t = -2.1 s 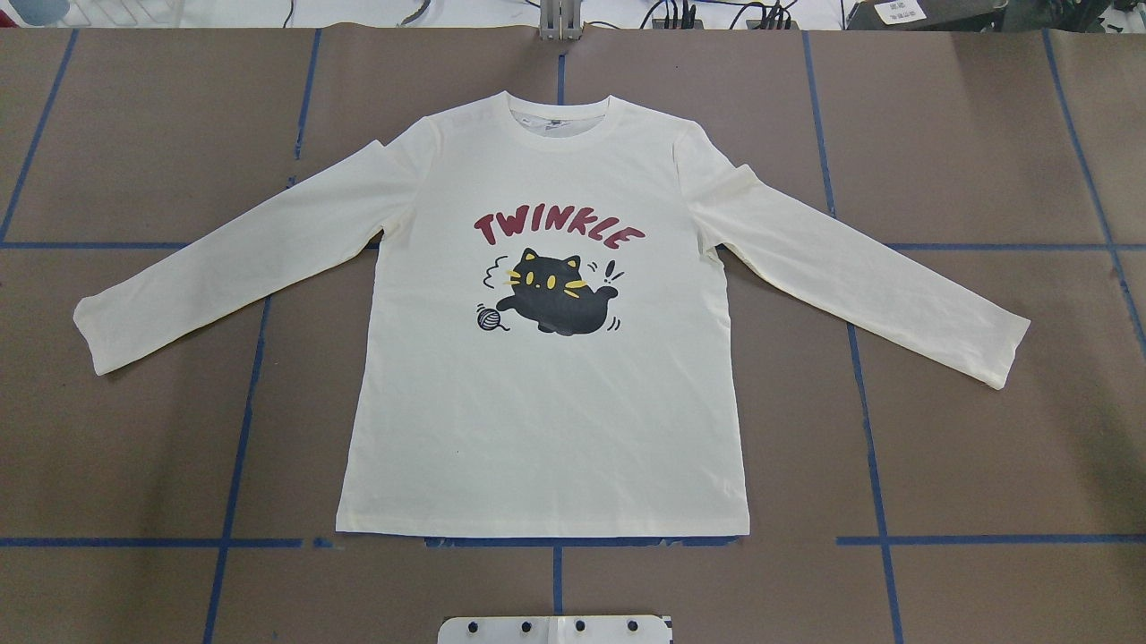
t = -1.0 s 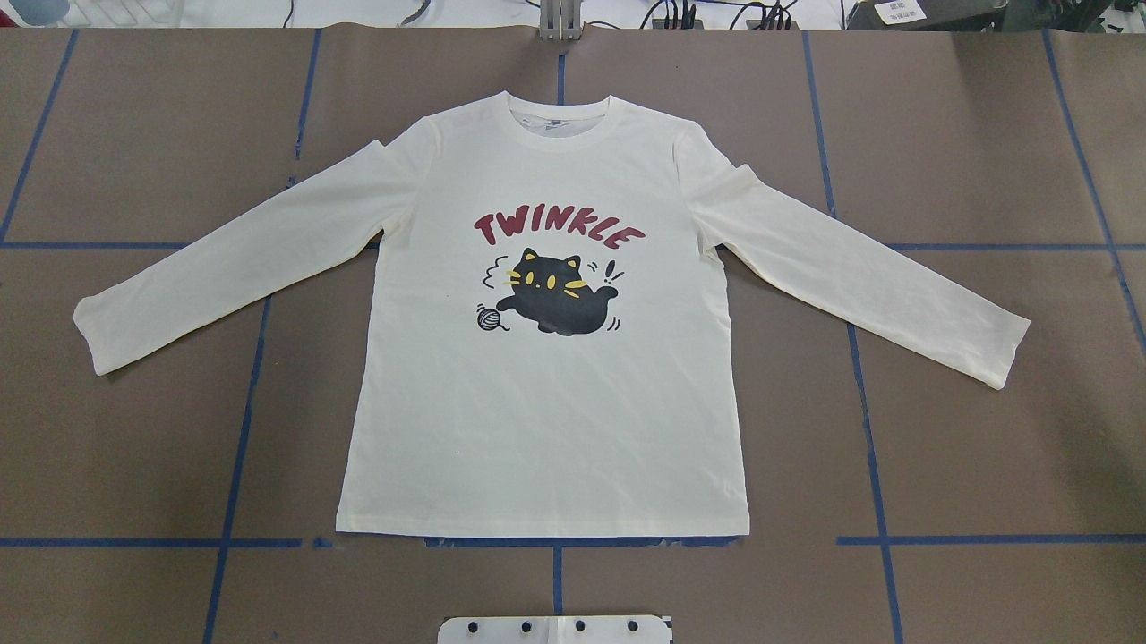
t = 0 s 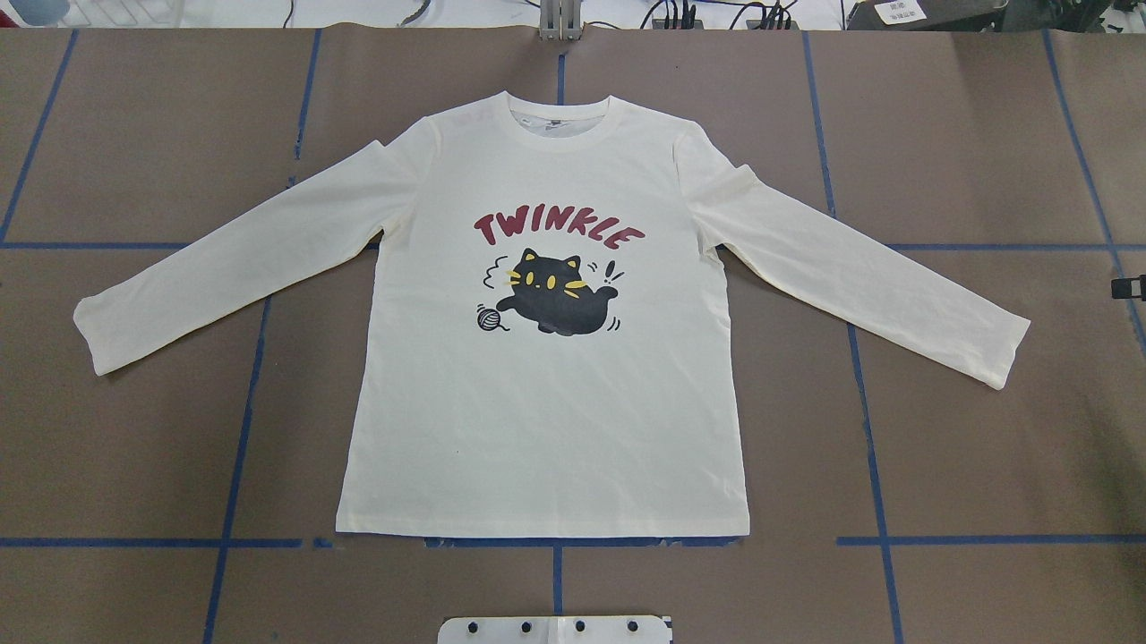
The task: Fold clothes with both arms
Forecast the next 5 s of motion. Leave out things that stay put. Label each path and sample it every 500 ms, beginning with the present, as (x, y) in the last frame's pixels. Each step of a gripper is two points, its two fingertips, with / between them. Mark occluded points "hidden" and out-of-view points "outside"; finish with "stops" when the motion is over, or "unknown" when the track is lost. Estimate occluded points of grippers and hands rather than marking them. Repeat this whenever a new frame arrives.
white long-sleeve shirt: (550, 318) (550, 318) (550, 318) (550, 318) (549, 318) (546, 318) (535, 317) (524, 317) (514, 320) stops
robot's right gripper: (1115, 287)/outside (1029, 297)/(1070, 296) (999, 315)/(1038, 313) (1000, 324)/(1035, 323) (1008, 321)/(1010, 321) (994, 307)/(995, 307) (914, 228)/(915, 229) (742, 100)/(743, 100) (508, 103)/(509, 103) (414, 149)/(416, 150) (359, 126)/(408, 141)

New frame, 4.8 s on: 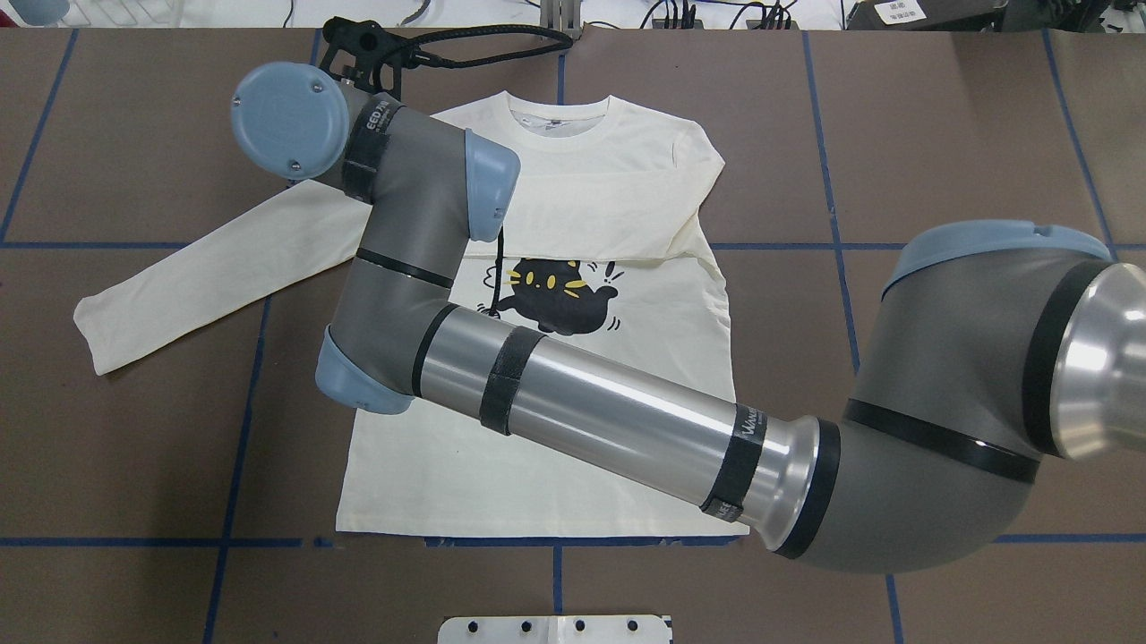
robot's left gripper: outside outside outside outside/(7, 274) (3, 297)/(52, 340) (43, 333)/(86, 374) (78, 336)/(117, 375) (94, 337)/(125, 370) (109, 352)/(110, 353) (120, 284)/(121, 285) (215, 144)/(216, 144)
robot's right gripper: (377, 142)/(404, 150) (374, 79)/(449, 100) (541, 60)/(620, 68) (791, 97)/(864, 87) (1029, 161)/(1092, 141) (1108, 192)/outside (1115, 196)/outside stops

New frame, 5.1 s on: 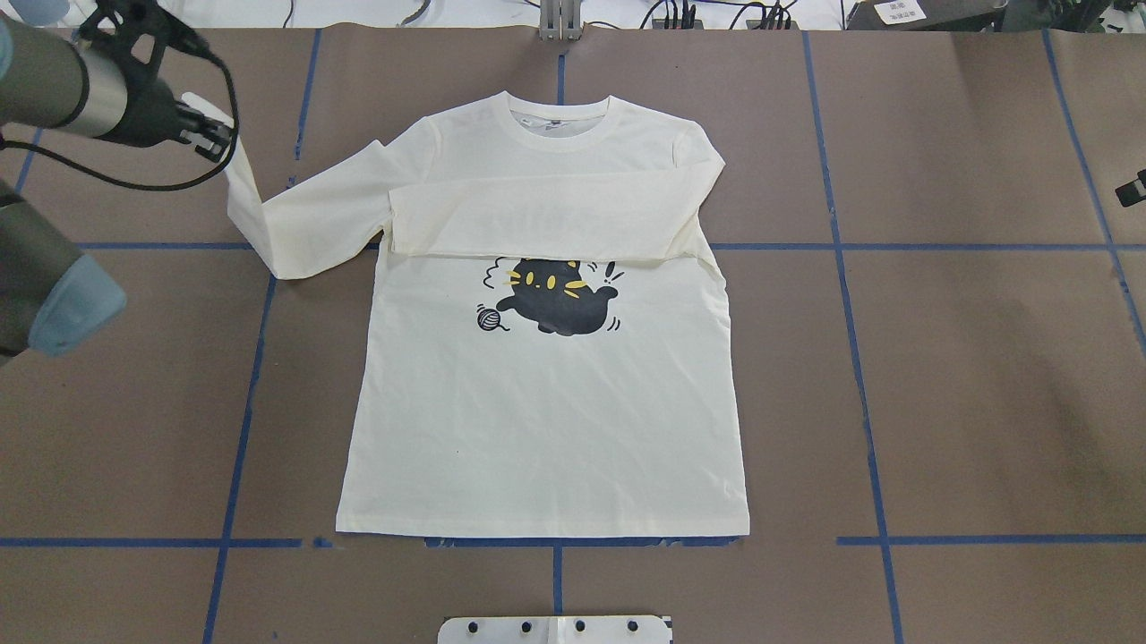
robot's left gripper: (232, 129)/(232, 130) (467, 42)/(469, 42) (647, 154)/(648, 154) (664, 195)/(689, 196) (626, 174)/(700, 184) (518, 157)/(593, 182) (450, 141)/(523, 174) (369, 107)/(438, 156) (276, 71)/(338, 131) (265, 68)/(326, 129) (264, 69)/(326, 128)
robot's right gripper: (1122, 199)/outside (1127, 199)/outside (1137, 203)/outside (1140, 203)/outside (1131, 190)/outside (1007, 162)/(1074, 155) (769, 158)/(838, 152) (660, 186)/(723, 178) (610, 221)/(664, 214) (620, 241)/(666, 230) (641, 239)/(681, 223)

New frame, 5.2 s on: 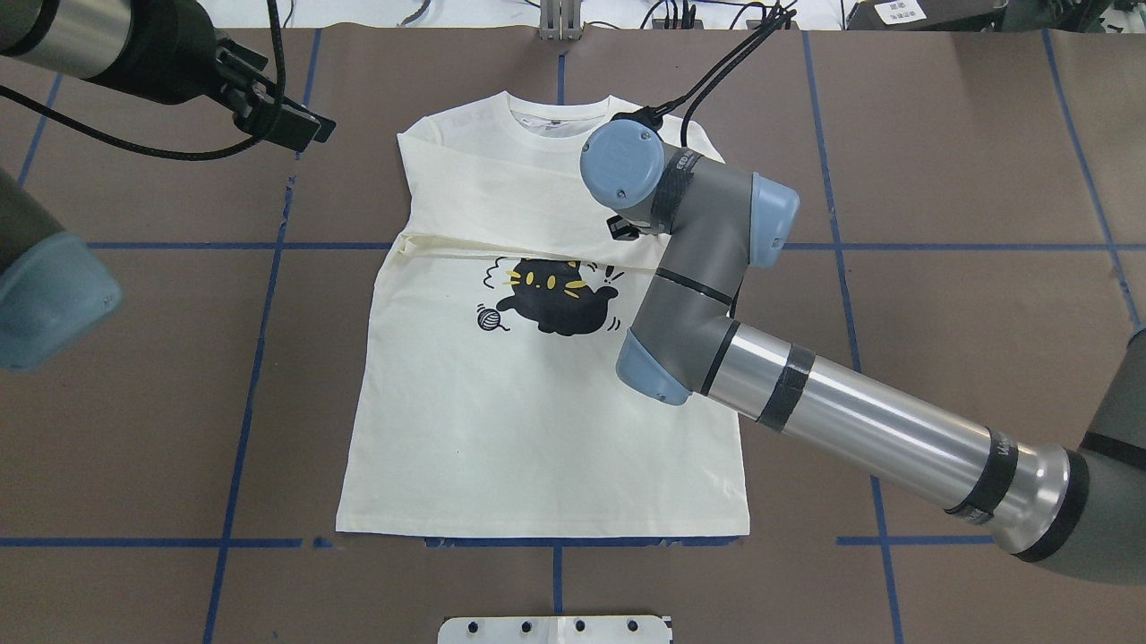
robot's left gripper: (265, 69)/(327, 129) (266, 72)/(328, 131) (258, 93)/(325, 140) (266, 188)/(339, 210) (312, 317)/(382, 321) (340, 446)/(387, 440) (334, 501)/(379, 493) (330, 510)/(374, 503) (335, 517)/(372, 511) (345, 517)/(367, 513) (361, 516)/(362, 516)
robot's right gripper: (654, 230)/(691, 214) (722, 196)/(747, 180) (703, 182)/(762, 158) (688, 239)/(758, 248) (698, 366)/(767, 394) (725, 427)/(793, 461) stops

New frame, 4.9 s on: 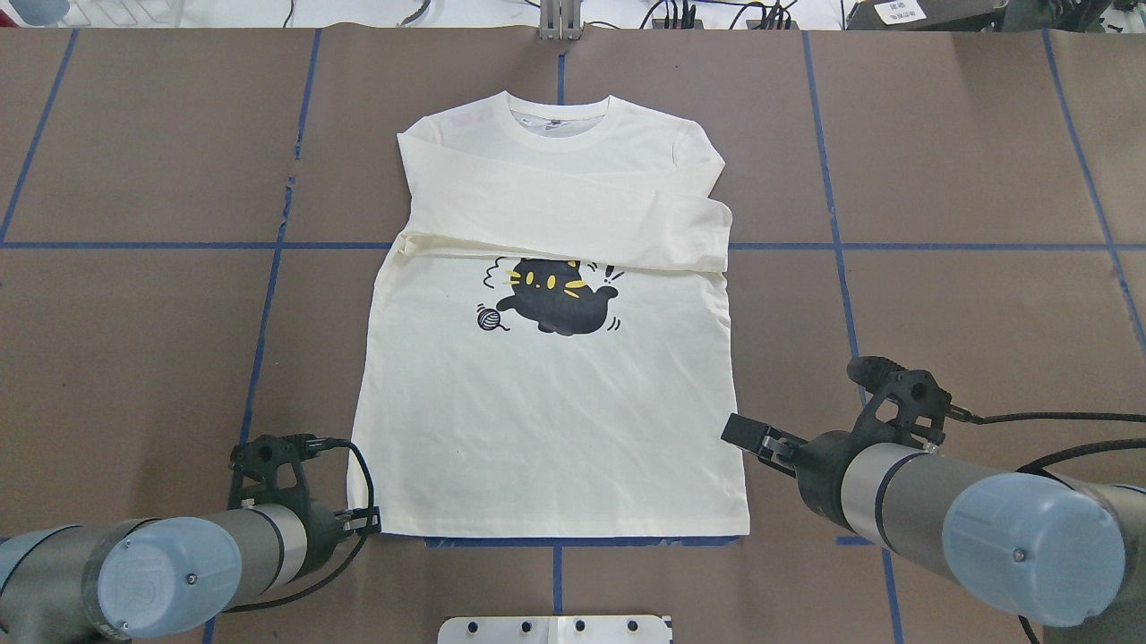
robot's left gripper: (360, 516)/(361, 516) (370, 516)/(371, 516) (378, 517)/(378, 517) (379, 517)/(379, 517) (377, 516)/(378, 516) (377, 516)/(378, 516) (369, 530)/(370, 530) (293, 588)/(294, 588) (307, 461)/(308, 461) (296, 281)/(297, 281) (344, 227)/(345, 227)
robot's right gripper: (730, 431)/(797, 464) (736, 455)/(789, 484) (741, 496)/(789, 519) (724, 514)/(771, 534) (730, 513)/(756, 524) (742, 510)/(743, 510) (757, 510)/(758, 510) (800, 551)/(802, 552) (757, 436)/(759, 437) (753, 283)/(754, 284) (702, 223)/(703, 223)

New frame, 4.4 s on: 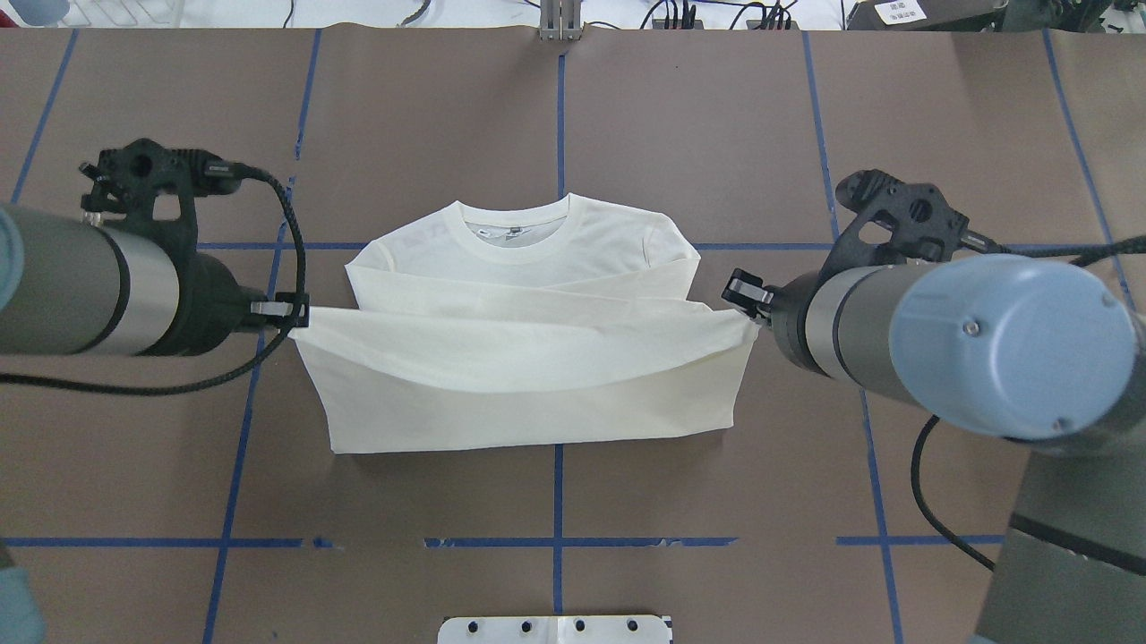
robot's left gripper: (292, 320)/(293, 320) (334, 233)/(335, 233) (348, 224)/(349, 224) (346, 230)/(347, 230) (347, 232)/(347, 232) (334, 232)/(363, 234) (307, 253)/(373, 262) (312, 355)/(374, 360) (331, 405)/(383, 407) (343, 421)/(381, 421) (362, 421)/(364, 421)
robot's right gripper: (757, 315)/(758, 316) (716, 234)/(717, 235) (681, 215)/(683, 216) (690, 210)/(691, 210) (701, 200)/(702, 200) (686, 208)/(710, 218) (686, 199)/(748, 216) (692, 202)/(758, 217) stops

